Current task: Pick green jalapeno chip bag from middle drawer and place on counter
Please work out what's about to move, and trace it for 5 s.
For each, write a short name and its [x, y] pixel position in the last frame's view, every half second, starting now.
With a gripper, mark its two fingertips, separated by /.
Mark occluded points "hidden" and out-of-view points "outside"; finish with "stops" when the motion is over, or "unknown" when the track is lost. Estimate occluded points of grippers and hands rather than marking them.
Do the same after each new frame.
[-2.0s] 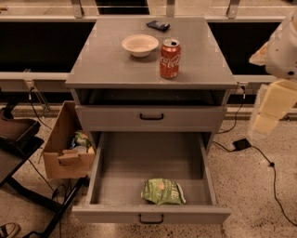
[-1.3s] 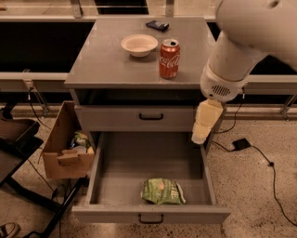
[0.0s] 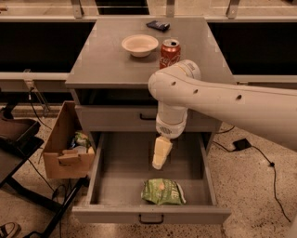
green jalapeno chip bag: [163, 192] [163, 192] [163, 192] [163, 192] [163, 192] [163, 192] [162, 193] [161, 194] [171, 192] [188, 186] [210, 166]
robot gripper: [157, 167]/[162, 131] [155, 172]/[161, 139] [154, 178]/[161, 147] [151, 185]/[158, 156] [149, 193]/[156, 166] [147, 200]/[153, 176] [147, 200]/[150, 185] [146, 197]/[148, 191] [155, 195]/[158, 190] [171, 188]/[174, 183] [191, 166]/[193, 161]

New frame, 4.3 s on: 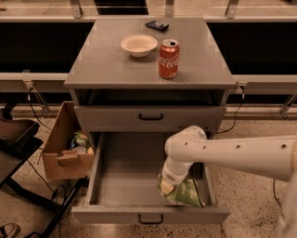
green jalapeno chip bag: [181, 191] [202, 173] [224, 150] [229, 139] [236, 126] [250, 106] [264, 85] [280, 53] [277, 46] [267, 45] [250, 44]
robot gripper: [165, 193]/[167, 188] [184, 175]/[187, 169] [204, 150]/[207, 144] [208, 138]/[211, 132] [214, 125]/[217, 119] [227, 104]/[231, 98] [241, 84]/[245, 78] [260, 48]/[265, 44] [257, 39]/[262, 35] [248, 35]/[253, 32] [235, 29]/[240, 26]

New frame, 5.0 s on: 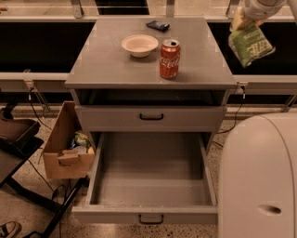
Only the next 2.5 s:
green jalapeno chip bag: [250, 44] [230, 43] [211, 36] [204, 31] stops
robot gripper: [235, 29]/[240, 26] [220, 28]/[224, 24] [204, 21]/[207, 18] [197, 16]/[199, 13] stops

